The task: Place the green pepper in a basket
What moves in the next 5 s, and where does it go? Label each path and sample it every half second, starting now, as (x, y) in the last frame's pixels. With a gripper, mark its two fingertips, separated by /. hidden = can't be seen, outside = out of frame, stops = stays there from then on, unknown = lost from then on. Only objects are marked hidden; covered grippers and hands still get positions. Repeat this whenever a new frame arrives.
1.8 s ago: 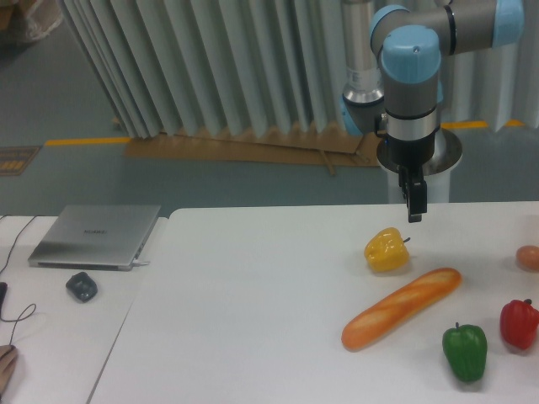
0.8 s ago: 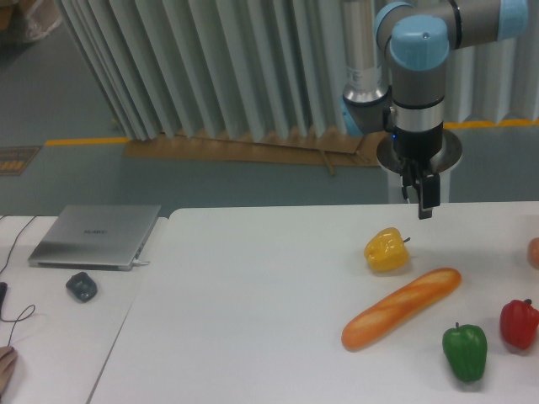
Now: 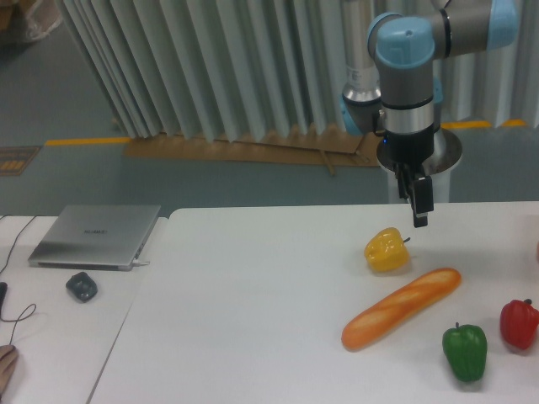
gripper: (423, 224)/(408, 199) (407, 239)/(386, 213) (420, 239)/(398, 216) (455, 233)/(431, 213) (437, 257)/(401, 239) (458, 265)/(409, 256) (473, 287)/(422, 277) (488, 344)/(434, 331) (497, 358)/(444, 341) (508, 358)/(455, 342) (499, 354)/(448, 338)

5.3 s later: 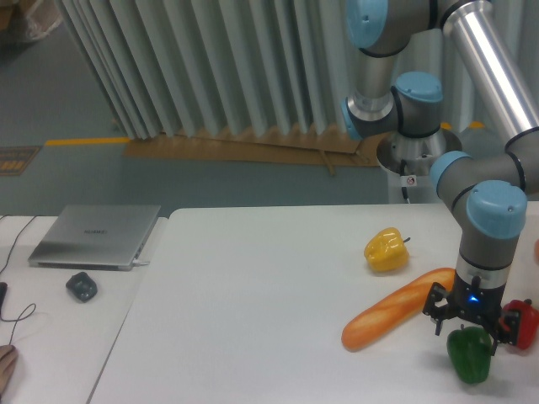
green bell pepper: (469, 354) (469, 354) (469, 354) (468, 354) (466, 354) (466, 353) (465, 343) (467, 328) (487, 316) (510, 305) (534, 296)
gripper: (491, 353)/(440, 335) (502, 351)/(450, 332) (497, 352)/(446, 333) (495, 358)/(445, 337) (482, 360)/(455, 348) (480, 358)/(456, 346) (480, 349)/(457, 336) (477, 330)/(456, 315) (501, 320)/(482, 304) (526, 309)/(509, 293) outside

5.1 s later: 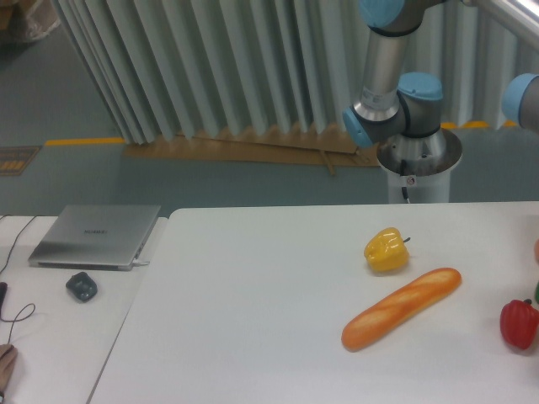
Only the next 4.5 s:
gripper: outside outside outside outside outside outside outside outside (534, 284)/(514, 251) (500, 282)/(485, 249)

